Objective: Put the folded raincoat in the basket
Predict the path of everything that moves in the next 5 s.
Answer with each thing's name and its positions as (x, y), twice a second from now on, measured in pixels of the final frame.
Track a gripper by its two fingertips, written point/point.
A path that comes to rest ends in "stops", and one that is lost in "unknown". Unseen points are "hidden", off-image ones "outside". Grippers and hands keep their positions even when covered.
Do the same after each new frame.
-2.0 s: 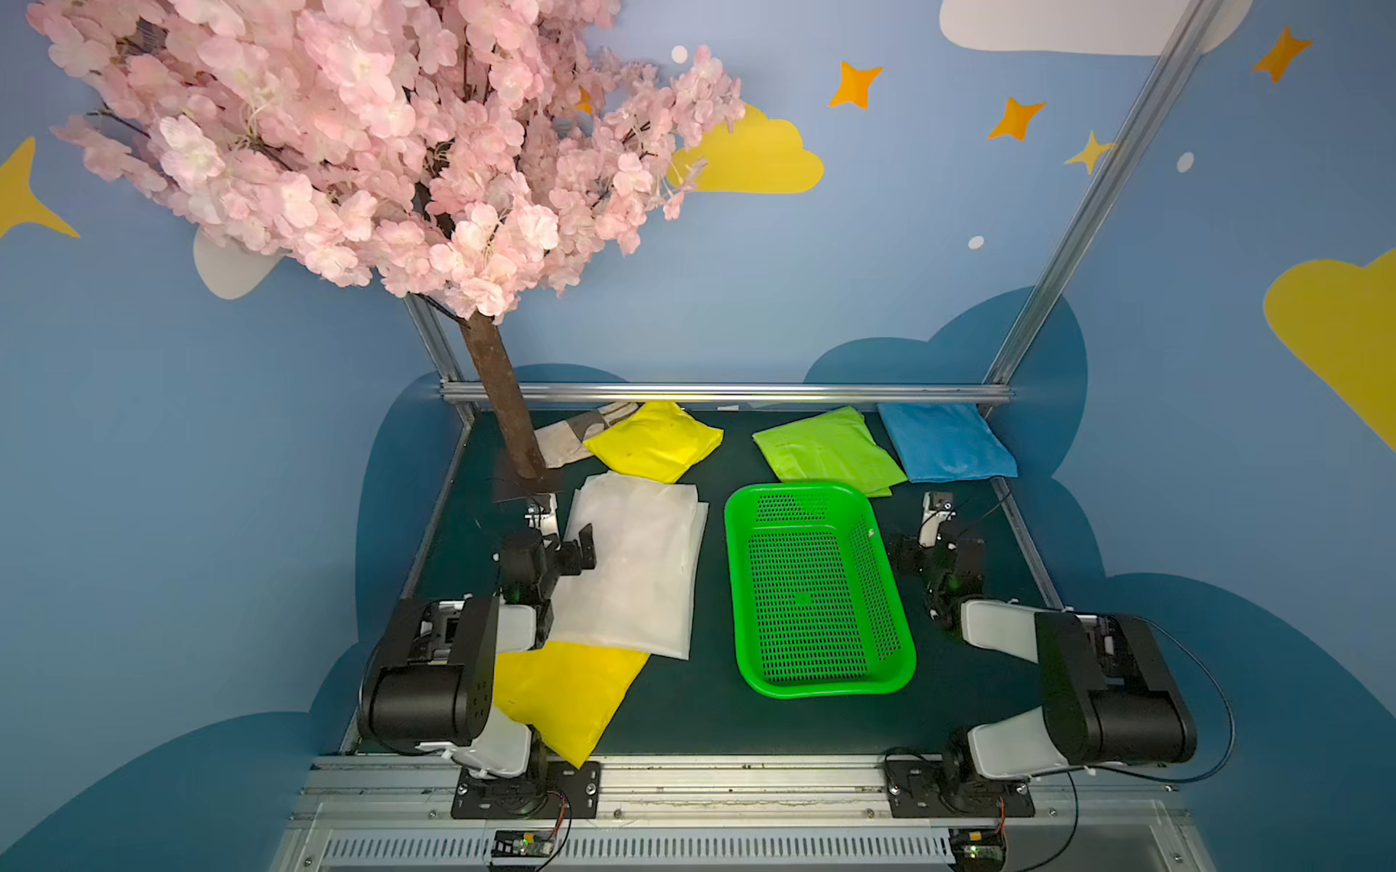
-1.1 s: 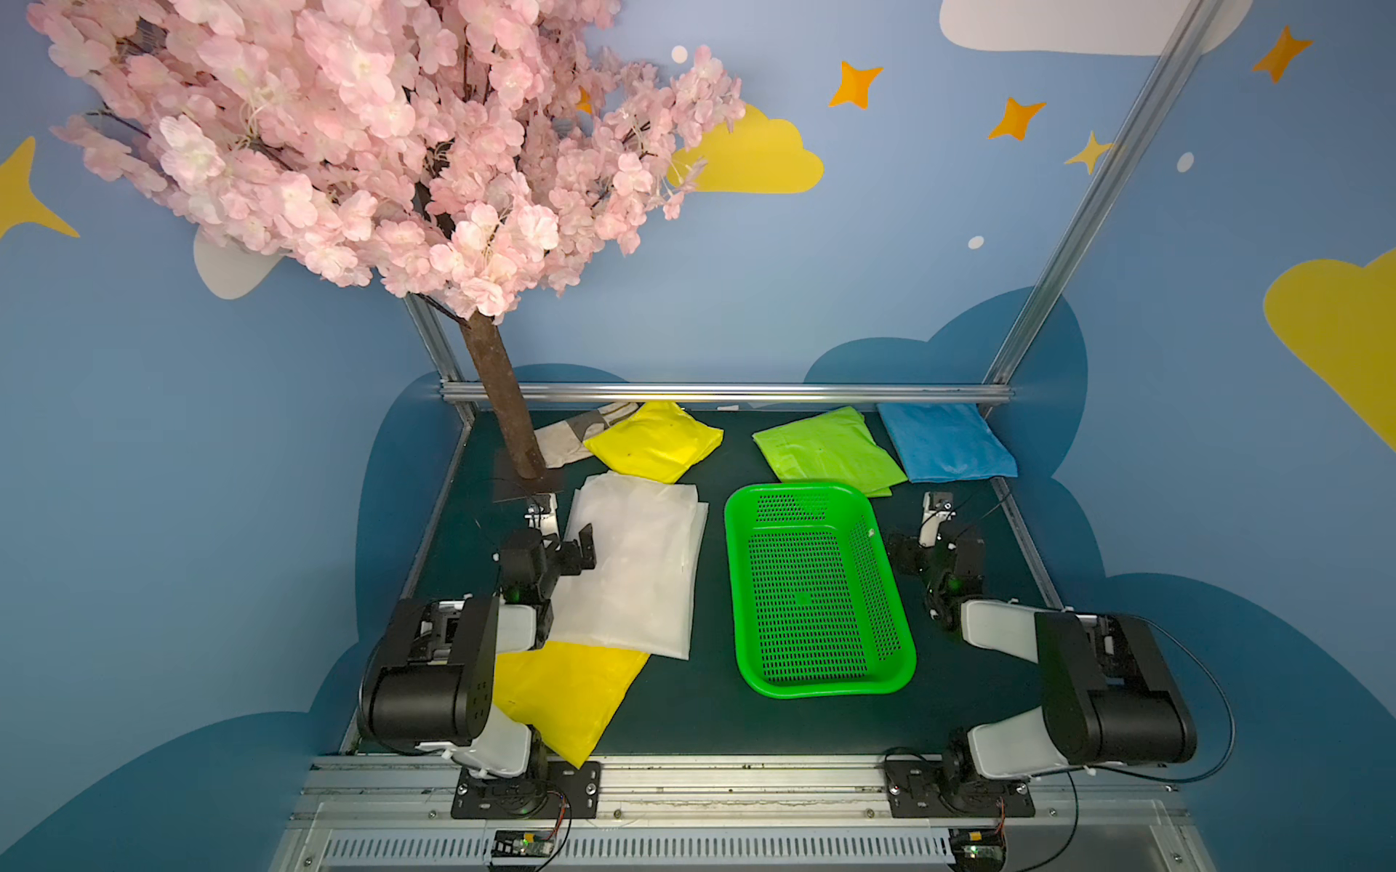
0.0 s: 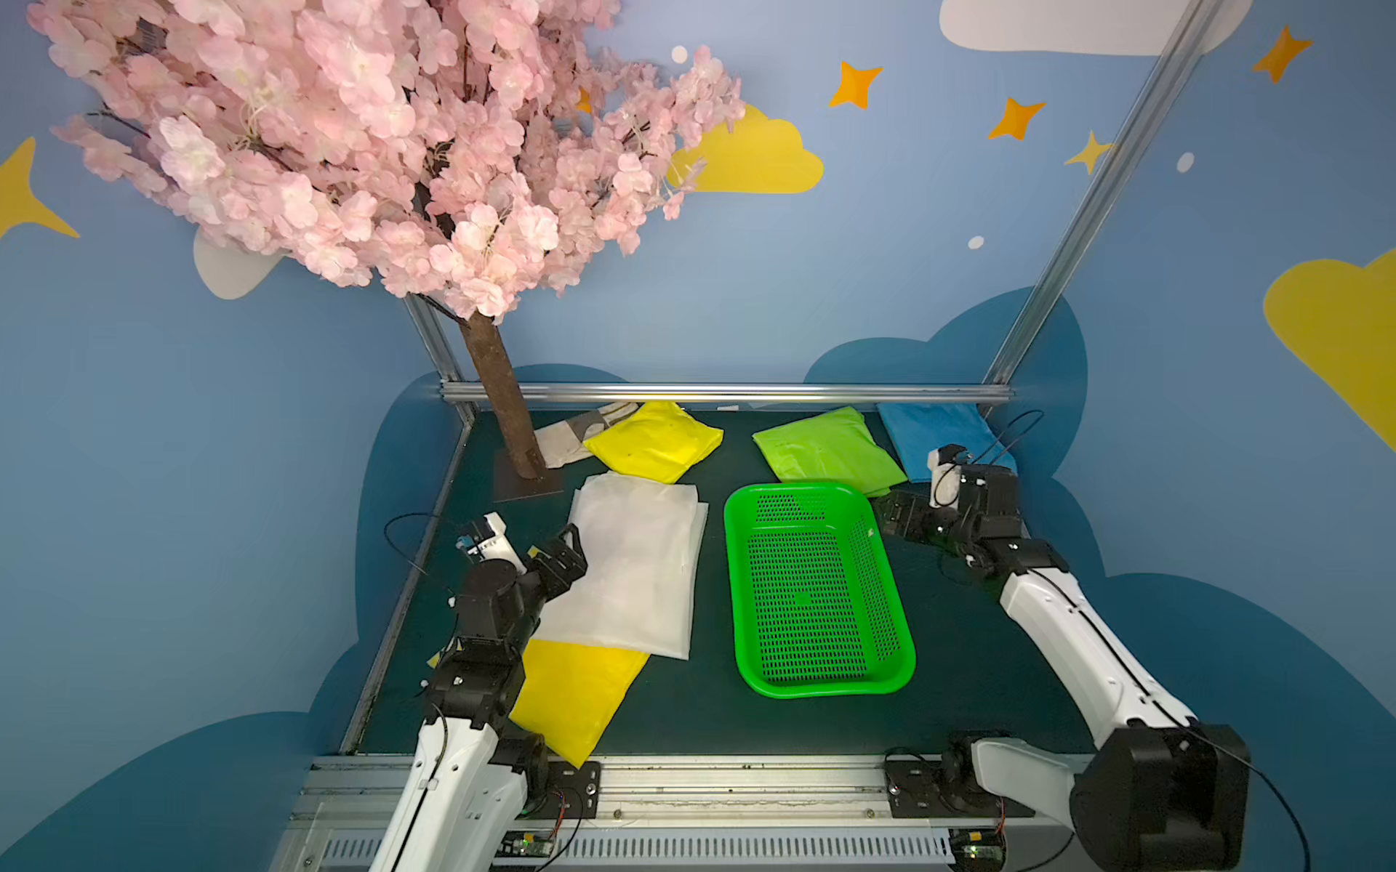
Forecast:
green plastic basket: (816, 589) (816, 589) (816, 589) (826, 584) (833, 580) (833, 580) (831, 582) (829, 579) (830, 552) (834, 536) (849, 569)
robot's left gripper: (529, 553)/(573, 527) (579, 589)/(615, 568) stops
robot's right gripper: (879, 501)/(923, 509) (842, 555)/(874, 557) (741, 581)/(772, 575) (736, 597)/(744, 594) (797, 627)/(819, 597) (733, 527)/(768, 526) (724, 518)/(739, 521) (729, 547)/(755, 549) (713, 509)/(739, 514) (723, 541)/(734, 541) (740, 591)/(750, 591)

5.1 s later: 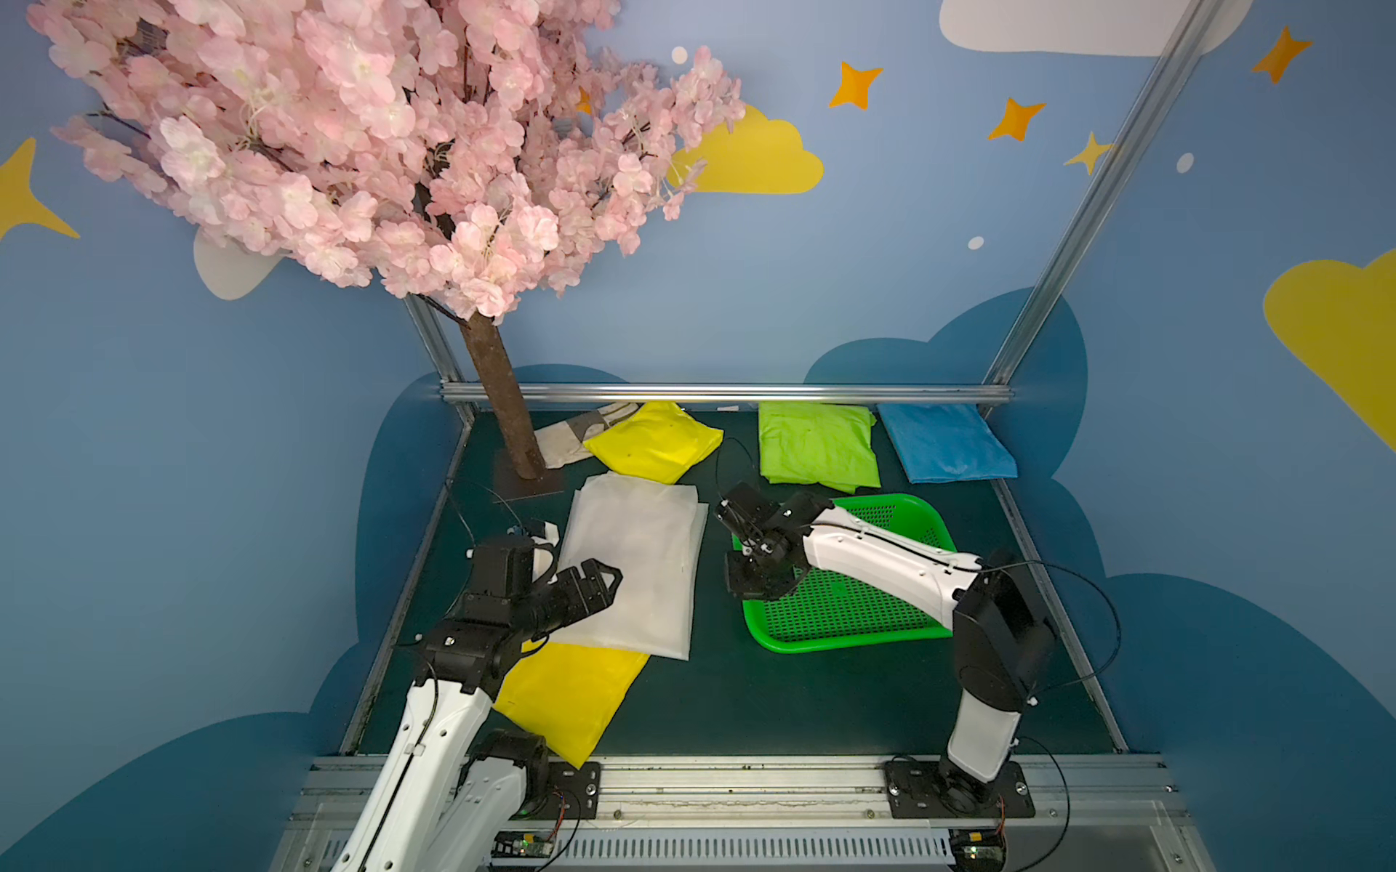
green plastic basket: (851, 573) (826, 588) stops
white folded raincoat: (626, 565) (626, 565) (626, 565) (626, 564) (627, 559) (628, 552) (633, 530) (606, 549) stops
flat yellow folded raincoat: (545, 654) (545, 654) (545, 654) (545, 654) (546, 653) (548, 650) (556, 628) (558, 628) stops
robot's left gripper: (579, 593)/(619, 574) (574, 598)/(620, 574) (595, 646)/(625, 616) (604, 649)/(621, 629) (594, 632)/(598, 627) (596, 624)/(600, 620) (592, 593)/(595, 590) (554, 605)/(555, 603) (535, 610)/(536, 609) (551, 611)/(552, 609) (574, 614)/(575, 613)
robot's right gripper: (736, 595)/(747, 596) (690, 596)/(728, 597) (741, 537)/(793, 532) (740, 537)/(781, 532) (730, 534)/(766, 528) (730, 536)/(766, 530) (734, 546)/(770, 539) (681, 477)/(713, 474) (656, 497)/(685, 493) (655, 496)/(683, 499) (652, 488)/(672, 497)

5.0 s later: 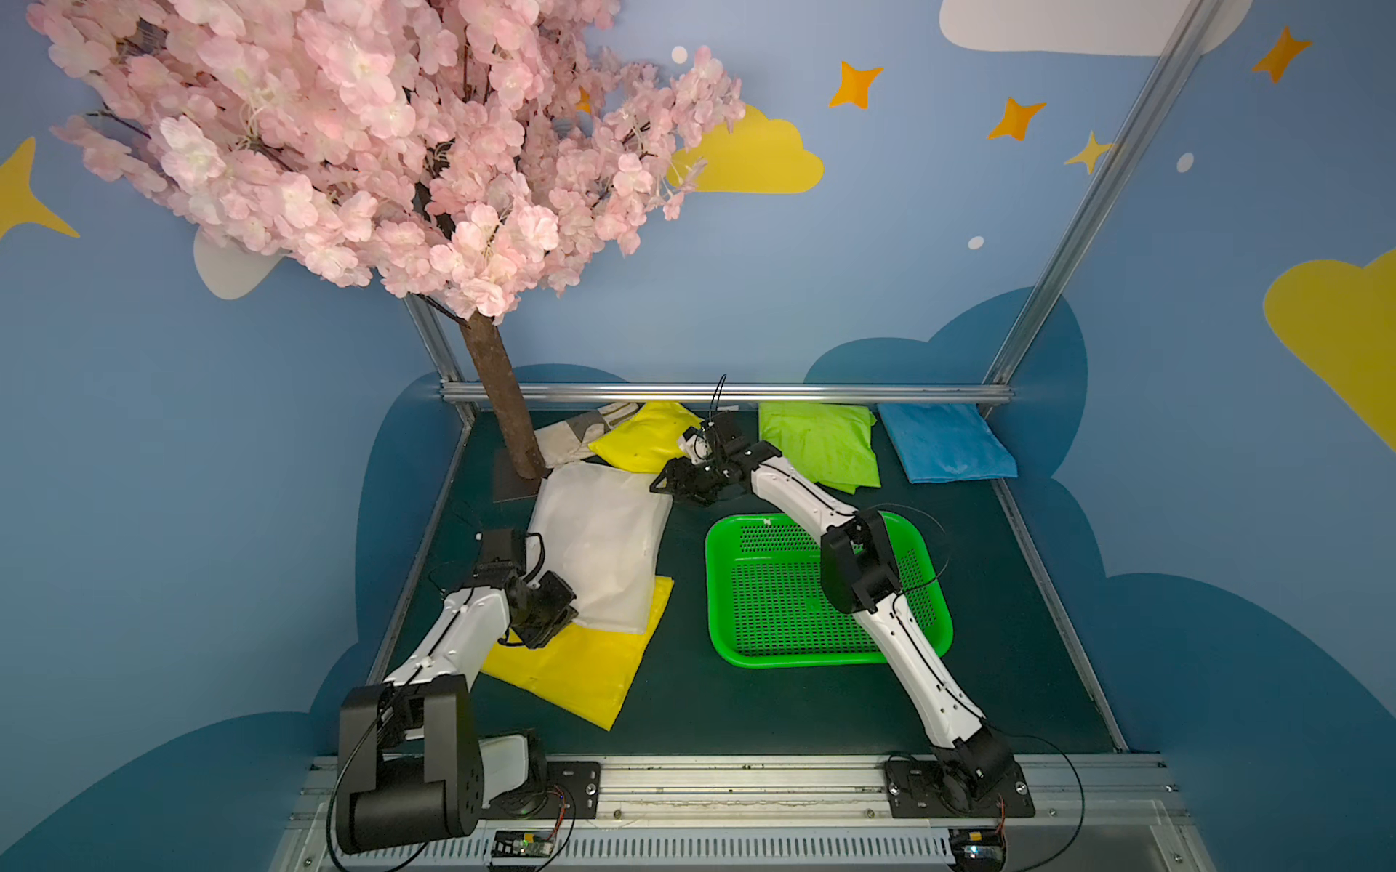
green plastic basket: (827, 589) (827, 589) (827, 589) (827, 589) (827, 589) (812, 589) (774, 589) stops
white folded raincoat: (598, 547) (597, 546) (596, 534) (649, 521) (766, 546) (809, 581) (770, 591) stops
robot's left gripper: (575, 614)/(576, 613) (579, 614)/(579, 613) (574, 614)/(575, 613) (581, 570)/(582, 569) (700, 567)/(701, 566) (736, 590)/(737, 590) (688, 595)/(689, 594) (684, 595)/(685, 594) (688, 595)/(689, 595) (683, 595)/(700, 591) (677, 594)/(695, 590)
robot's right gripper: (652, 489)/(671, 497) (654, 496)/(654, 497) (653, 488)/(653, 488) (701, 448)/(701, 448) (877, 553)/(877, 553) (900, 600)/(901, 600) (847, 630)/(847, 630) (844, 622)/(844, 622) (849, 633)/(849, 633) (831, 621)/(860, 632) (861, 612)/(877, 616)

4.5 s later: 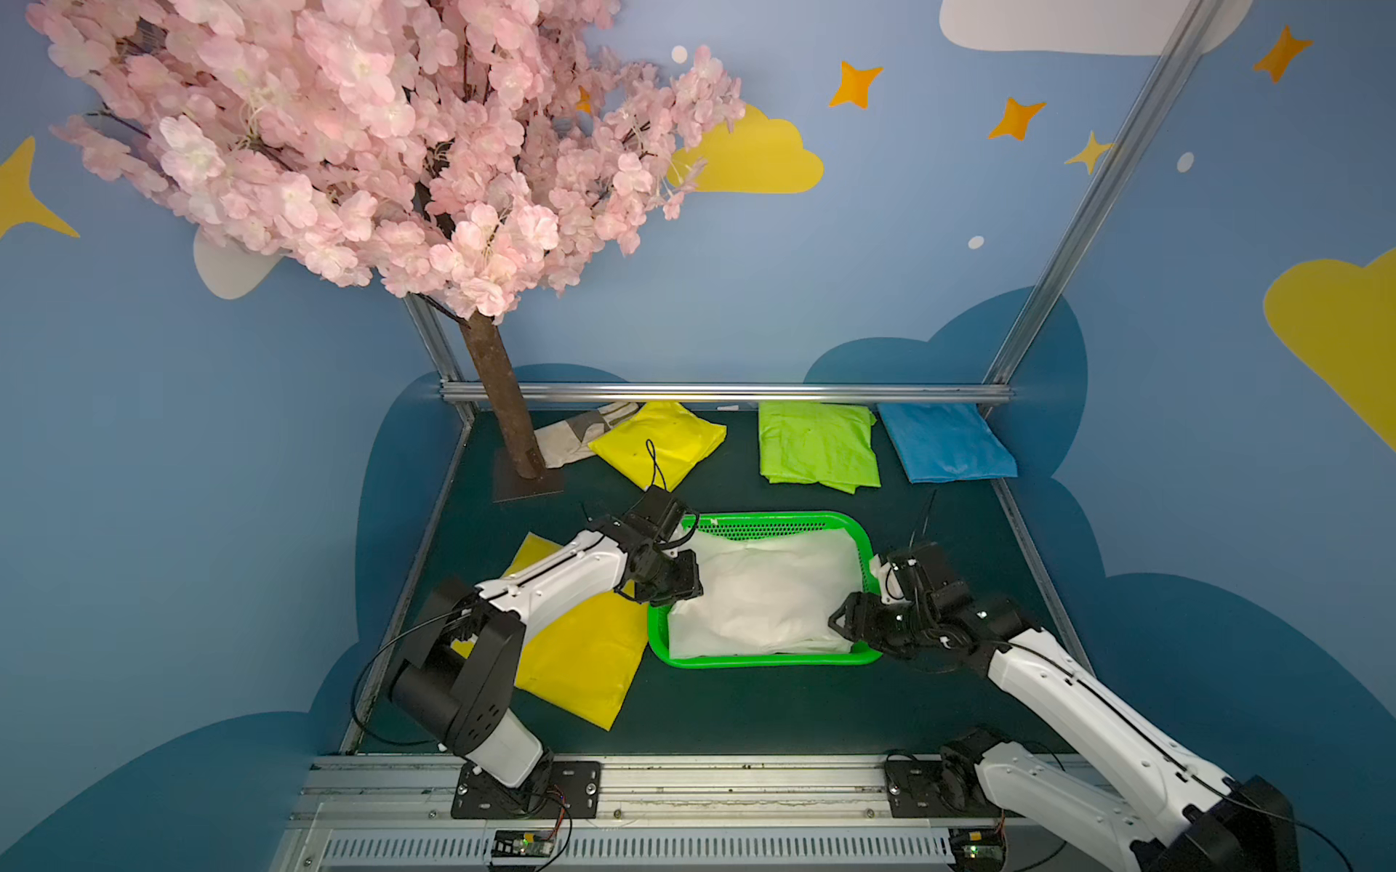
white folded raincoat: (763, 593) (765, 593) (766, 593) (768, 595) (768, 595) (768, 595) (768, 595) (768, 595) (768, 595) (768, 595) (791, 588)
robot's left gripper: (683, 595)/(700, 591) (677, 594)/(695, 590) (679, 588)/(693, 585) (705, 613)/(711, 612) (697, 621)/(703, 620) (695, 612)/(702, 611) (694, 607)/(702, 606) (691, 616)/(701, 614) (672, 611)/(696, 607) (587, 632)/(616, 616) (634, 650)/(659, 640)
robot's right gripper: (831, 621)/(860, 632) (861, 612)/(877, 616) (837, 635)/(839, 635) (825, 604)/(827, 604) (831, 627)/(831, 627) (839, 557)/(839, 557) (831, 557)/(831, 557) (832, 542)/(835, 542) (841, 518)/(893, 521) (790, 538)/(817, 536) (767, 562)/(792, 560)

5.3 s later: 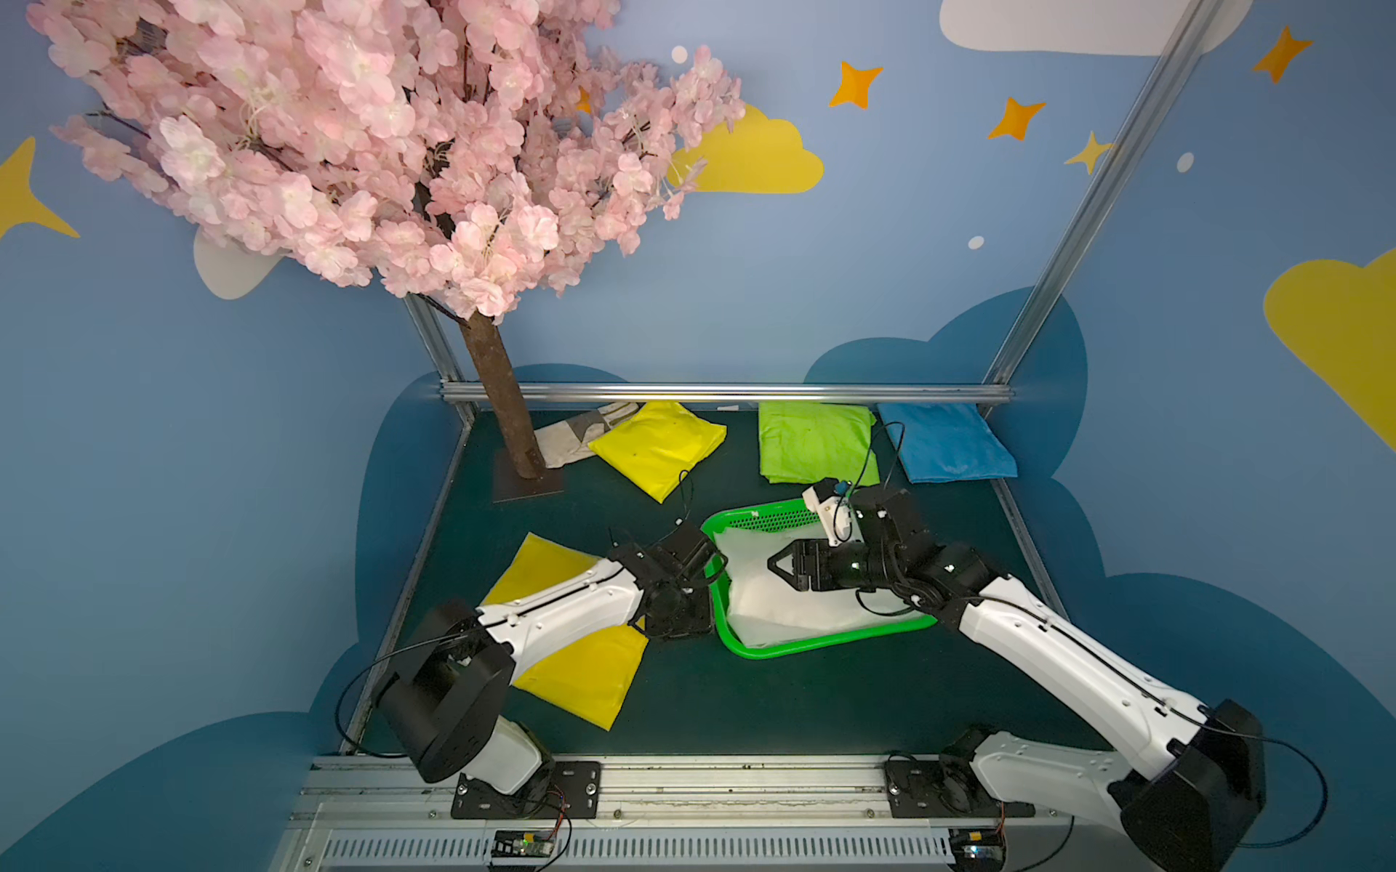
green plastic basket: (818, 573) (816, 573) (817, 573) (816, 572) (821, 571) (839, 567) (841, 567) (840, 567) (845, 566) stops
white folded raincoat: (818, 580) (816, 580) (817, 580) (816, 578) (821, 578) (837, 574) (840, 573) (840, 573) (845, 572) stops
flat yellow folded raincoat: (567, 628) (567, 628) (572, 623) (588, 607) (593, 602) (593, 602) (593, 602) (593, 602) (608, 601) (633, 599) (635, 599)
robot's left gripper: (684, 632)/(711, 627) (630, 644)/(662, 642) (643, 637)/(644, 637) (655, 587)/(686, 576) (547, 592)/(572, 567) (539, 593)/(563, 566) (542, 591)/(566, 565) (543, 591)/(567, 564) (533, 602)/(560, 573) (537, 618)/(561, 593) (552, 615)/(566, 600)
robot's right gripper: (769, 563)/(796, 561) (770, 569)/(798, 568) (768, 572)/(796, 572) (723, 593)/(752, 591) (646, 614)/(668, 612) (669, 588)/(698, 587) (664, 591)/(685, 591) (669, 597)/(670, 597) (682, 583)/(682, 583) (707, 577)/(707, 577) (706, 577)/(706, 577)

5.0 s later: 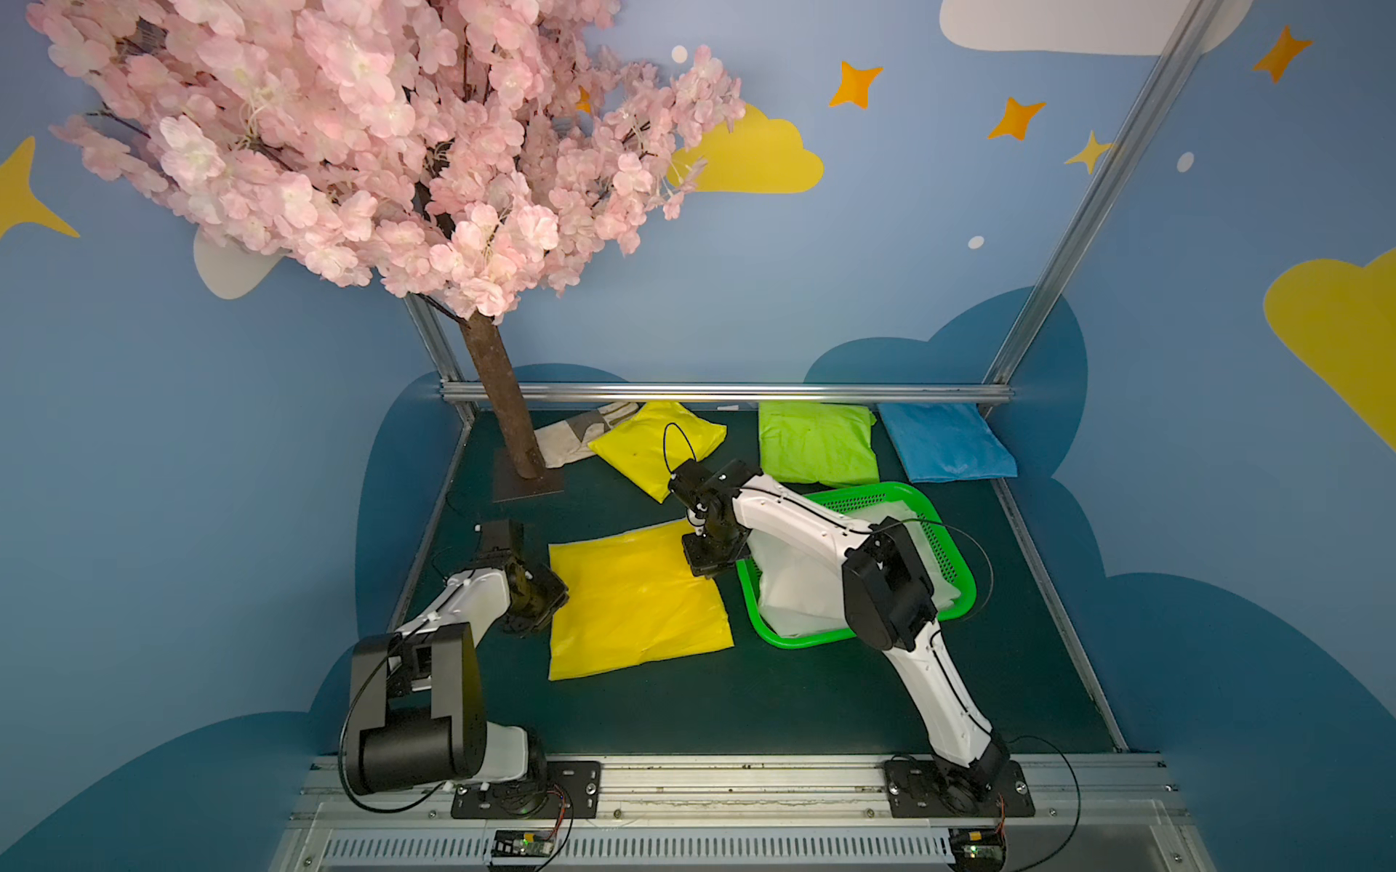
green plastic basket: (853, 565) (853, 565) (853, 565) (853, 565) (840, 567) (783, 579) (753, 584) stops
white folded raincoat: (853, 571) (853, 571) (853, 571) (853, 571) (840, 574) (783, 585) (753, 591) stops
flat yellow folded raincoat: (635, 599) (626, 606) (639, 569) (791, 546) (836, 555) (773, 571) (742, 569) (759, 591) (755, 586) stops
robot's left gripper: (553, 614)/(565, 601) (551, 611)/(553, 609) (541, 555)/(543, 553) (728, 540)/(729, 539) (757, 570)/(758, 569) (674, 574)/(675, 573) (654, 575)/(655, 574) (672, 598)/(673, 597) (672, 583)/(674, 582) (669, 583)/(670, 582) (653, 583)/(677, 573)
robot's right gripper: (706, 577)/(706, 577) (692, 586)/(692, 586) (699, 543)/(699, 543) (869, 521)/(869, 521) (900, 531)/(900, 531) (817, 557)/(817, 557) (816, 540)/(816, 540) (832, 575)/(832, 575) (829, 569)/(829, 569) (828, 566)/(828, 566) (819, 562)/(844, 568)

